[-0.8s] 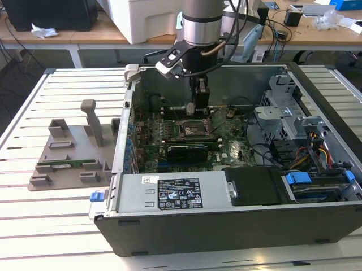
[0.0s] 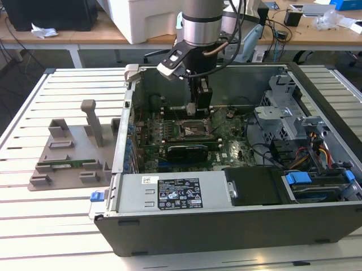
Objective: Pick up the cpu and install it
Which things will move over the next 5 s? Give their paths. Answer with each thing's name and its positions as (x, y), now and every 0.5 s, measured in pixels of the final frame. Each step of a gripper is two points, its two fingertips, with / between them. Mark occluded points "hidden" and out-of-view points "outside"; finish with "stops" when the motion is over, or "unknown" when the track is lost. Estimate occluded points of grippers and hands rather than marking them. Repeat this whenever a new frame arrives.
small square CPU chip: (196, 115) (195, 116) (195, 118) (195, 120) (195, 122) (194, 124) (194, 126) (193, 128) stops
gripper: (198, 116)/(195, 105) (198, 117)/(195, 106) (198, 118)/(195, 107) (198, 121)/(194, 110) (197, 125)/(194, 114) (197, 127)/(194, 116) (196, 129)/(194, 118) (196, 131)/(193, 120) (196, 133)/(193, 122) stops

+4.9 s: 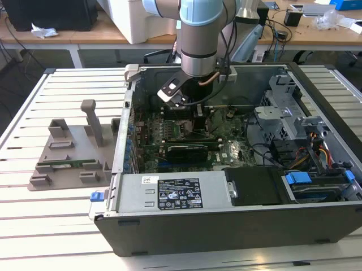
gripper: (195, 134)/(193, 123) (195, 135)/(193, 124) (195, 135)/(193, 124) (196, 136)/(193, 123) (196, 135)/(193, 123) (197, 135)/(194, 122) (197, 134)/(194, 122) (197, 133)/(194, 121) (196, 131)/(193, 119) (196, 129)/(194, 121) (194, 127)/(194, 126)

